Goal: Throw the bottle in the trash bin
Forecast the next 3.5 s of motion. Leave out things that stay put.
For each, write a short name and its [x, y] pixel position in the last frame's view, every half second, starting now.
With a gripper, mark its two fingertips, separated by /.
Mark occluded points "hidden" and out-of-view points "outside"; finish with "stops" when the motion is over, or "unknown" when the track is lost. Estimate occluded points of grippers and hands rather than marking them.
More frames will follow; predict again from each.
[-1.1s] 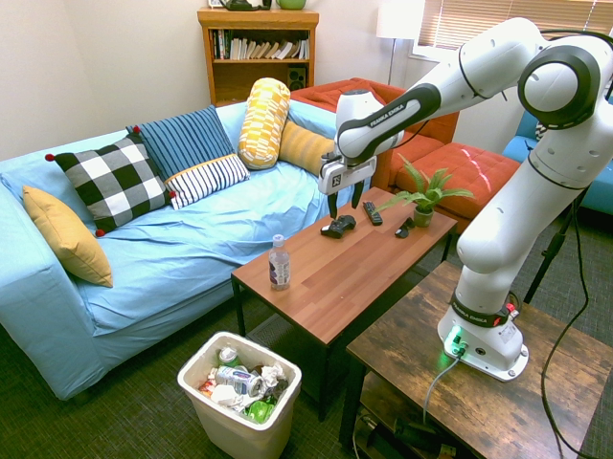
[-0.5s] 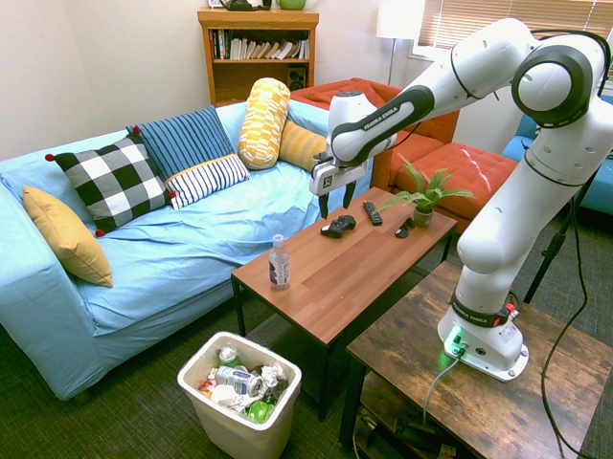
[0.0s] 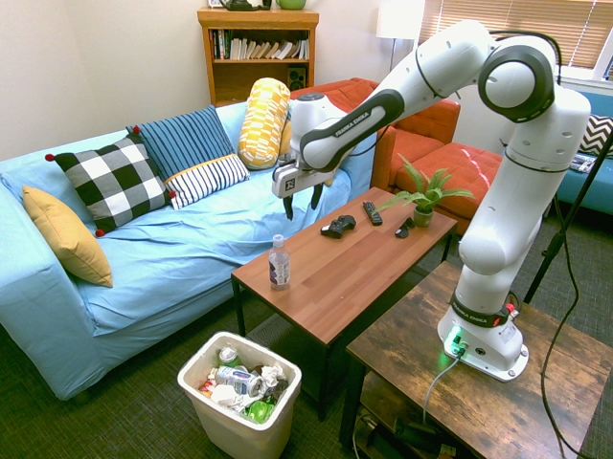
clear plastic water bottle: [279, 264] [279, 264] [279, 264] [279, 264] [280, 262] [254, 260] [242, 293] [234, 336]
robot gripper: [290, 220]/[313, 209] [280, 234]/[303, 224] [270, 249]/[293, 238] [268, 251]/[288, 241] [272, 246]/[284, 240] [249, 241]/[260, 235] [236, 277]/[247, 270] [228, 323]/[238, 314]

